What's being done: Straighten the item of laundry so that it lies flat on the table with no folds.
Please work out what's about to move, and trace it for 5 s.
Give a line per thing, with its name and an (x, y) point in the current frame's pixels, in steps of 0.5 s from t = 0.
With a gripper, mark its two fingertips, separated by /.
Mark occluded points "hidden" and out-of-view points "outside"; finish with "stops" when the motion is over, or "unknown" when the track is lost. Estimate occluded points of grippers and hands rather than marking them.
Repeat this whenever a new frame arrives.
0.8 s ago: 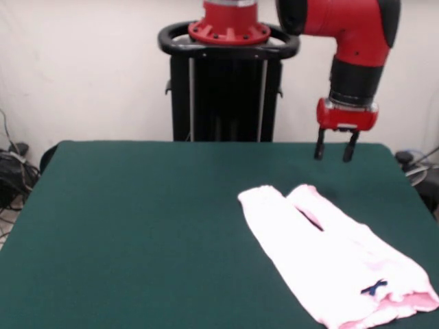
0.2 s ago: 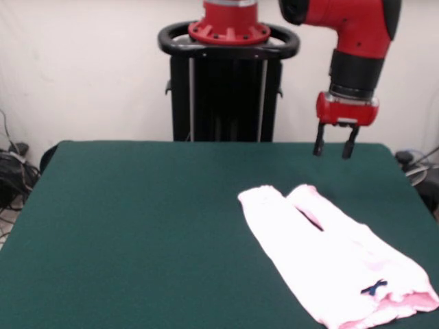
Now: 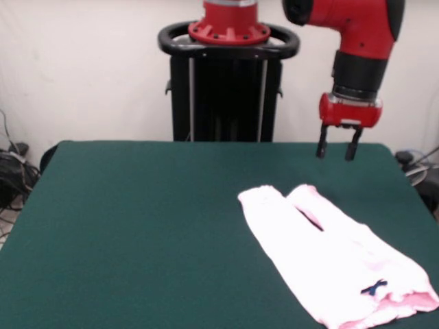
gripper: (346, 158)/(327, 156) (355, 174)/(335, 172) (355, 193)/(334, 190) (349, 199)/(329, 195) (348, 204)/(328, 199) (348, 208)/(328, 203) (334, 211)/(314, 207) (328, 207)/(309, 203) (335, 202)/(316, 200) (346, 198)/(327, 196) (349, 195)/(331, 192)

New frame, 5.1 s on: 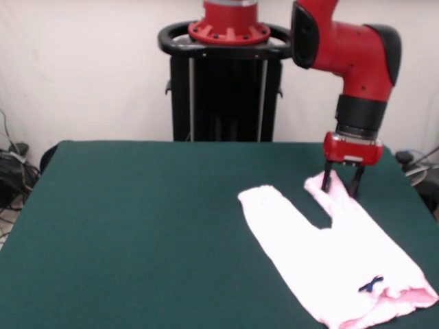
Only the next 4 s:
gripper: (349, 194)/(331, 191) (344, 192)/(325, 189) (334, 190)/(316, 187) (333, 189)/(314, 185) (332, 184)/(312, 180) (338, 186)/(317, 182) (350, 189)/(328, 187) (337, 178)/(316, 177) (278, 148)/(257, 147)

